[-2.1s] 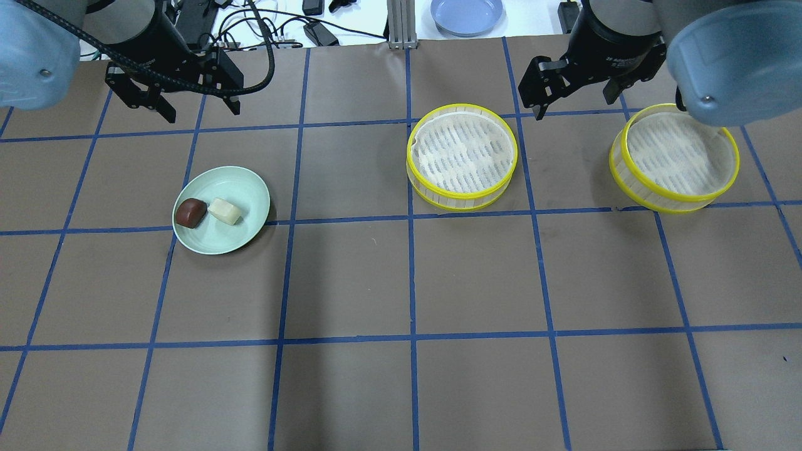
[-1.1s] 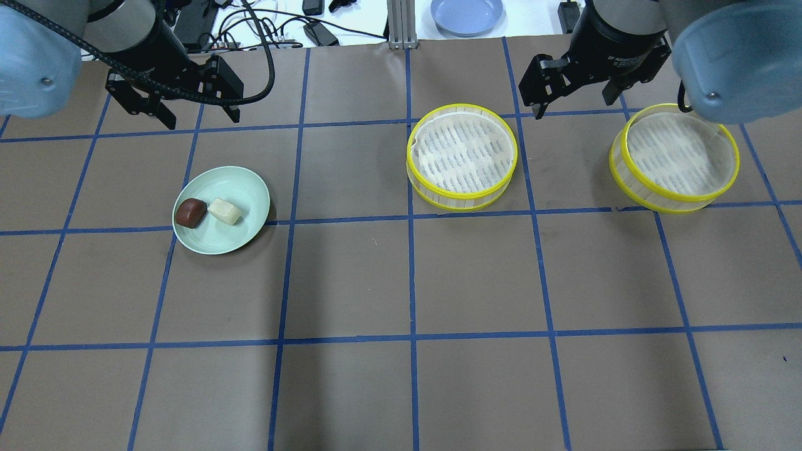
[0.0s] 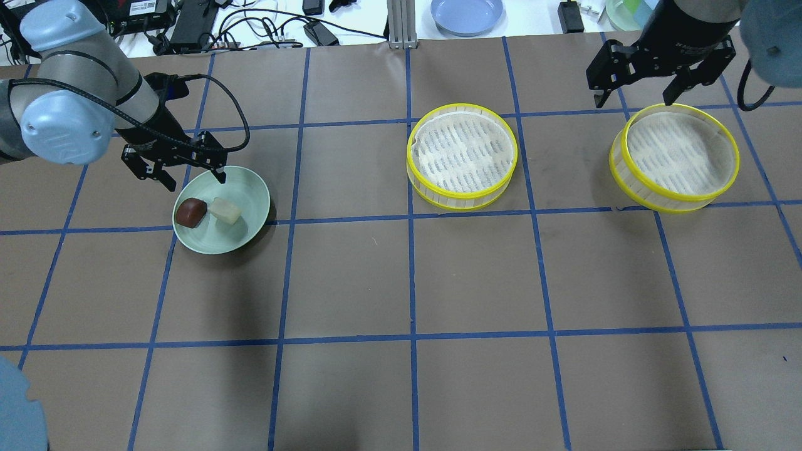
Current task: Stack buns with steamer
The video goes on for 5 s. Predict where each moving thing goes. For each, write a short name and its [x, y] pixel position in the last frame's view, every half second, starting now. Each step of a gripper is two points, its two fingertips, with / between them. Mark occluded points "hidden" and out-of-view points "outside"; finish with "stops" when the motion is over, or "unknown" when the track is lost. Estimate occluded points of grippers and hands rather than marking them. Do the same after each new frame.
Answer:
white bun: [224, 212] [224, 212] [224, 212] [223, 204] [231, 179] [295, 135] [374, 121] [421, 147] [436, 158] [435, 163] [435, 165]
robot's left gripper: [176, 189]/[222, 181] [195, 202]/[237, 193] [205, 216]/[245, 206] [218, 218]/[237, 213] [223, 183]/[229, 181] [286, 130]/[290, 129] [386, 114]/[389, 111] [427, 135]/[432, 131] [421, 145]/[448, 121] [348, 122]/[389, 98] [221, 125]/[272, 118]
robot's right gripper: [599, 103]/[662, 102] [644, 104]/[704, 107] [688, 115]/[742, 117] [725, 133]/[776, 132] [725, 141]/[772, 136] [728, 143]/[767, 138] [729, 146]/[762, 141] [733, 148]/[754, 145] [735, 149]/[750, 147] [733, 148]/[744, 147] [727, 147]/[745, 145]

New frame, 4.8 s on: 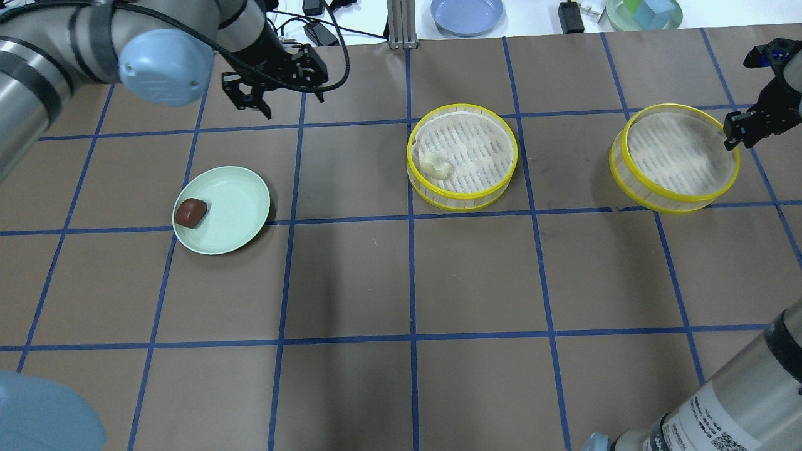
yellow-rimmed steamer tray: [674, 158] [674, 158] [675, 157] [676, 151] [648, 132] [603, 127] [554, 127] [504, 127] [486, 129] [469, 132] [464, 137]
robot's left gripper: [273, 116]/[320, 101] [178, 146]/[228, 146] [170, 189]/[211, 196] [177, 212]/[215, 218] [183, 213]/[220, 219] [176, 200]/[213, 207] [176, 201]/[213, 208] [179, 203]/[216, 211] [187, 208]/[215, 214] [196, 213]/[203, 215] [195, 208]/[201, 209]
robot's right gripper: [730, 146]/[744, 144] [722, 152]/[740, 150] [727, 154]/[731, 154] [735, 141]/[740, 140] [711, 123]/[715, 123] [657, 111]/[662, 111] [595, 115]/[600, 115] [560, 127]/[564, 128] [526, 131]/[530, 132] [519, 137]/[523, 138] [519, 143]/[523, 143]

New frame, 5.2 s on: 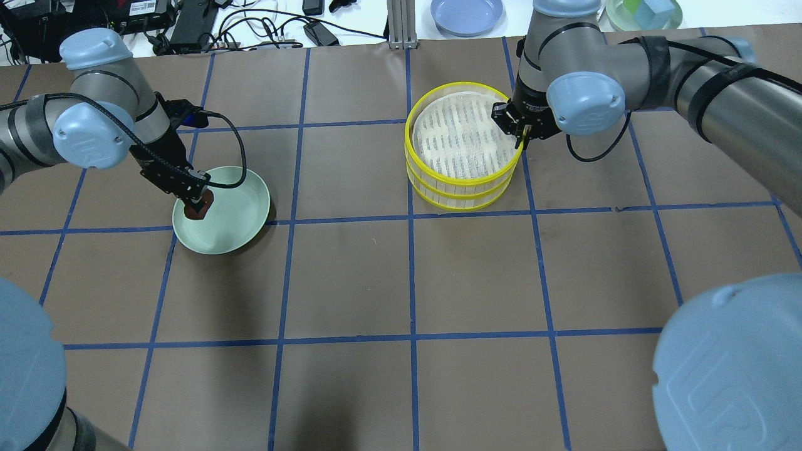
brown bun: [198, 204] [195, 192] [202, 175] [226, 164] [258, 154] [287, 144] [334, 134] [385, 128] [423, 123] [441, 128] [448, 138]
robot's left gripper: [196, 208]/[200, 209] [194, 197]/[199, 197] [195, 177]/[200, 177] [221, 168]/[226, 169] [256, 155]/[261, 155] [284, 144]/[289, 144] [334, 132]/[339, 130] [382, 128]/[387, 125] [426, 120]/[430, 116] [429, 129]/[448, 113] [418, 127]/[454, 94]
robot's right gripper: [519, 146]/[523, 146] [519, 145]/[524, 146] [515, 137]/[527, 139] [504, 120]/[533, 125] [499, 109]/[535, 115] [497, 96]/[541, 103] [510, 77]/[557, 85] [543, 80]/[604, 88] [553, 85]/[619, 88] [548, 90]/[614, 94] [547, 91]/[613, 95]

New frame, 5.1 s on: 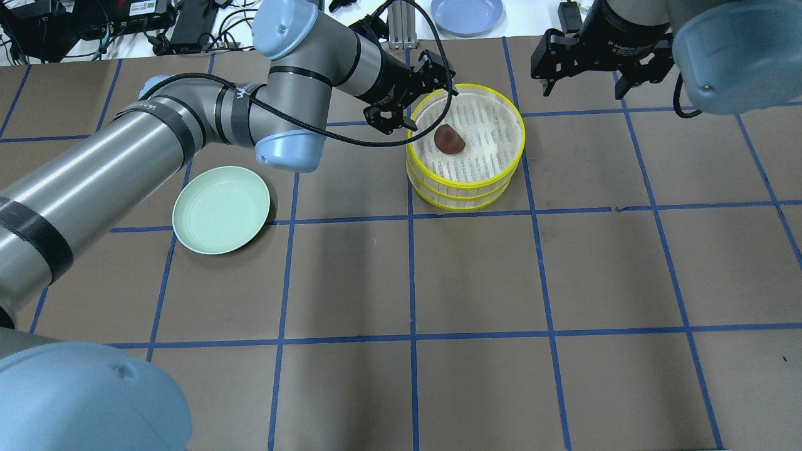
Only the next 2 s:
brown bun: [449, 139] [433, 149] [437, 152] stops
robot's left gripper: [417, 125]/[454, 93] [398, 113]/[436, 81] [297, 107]/[343, 92] [194, 114]/[251, 114] [163, 122]/[225, 125]

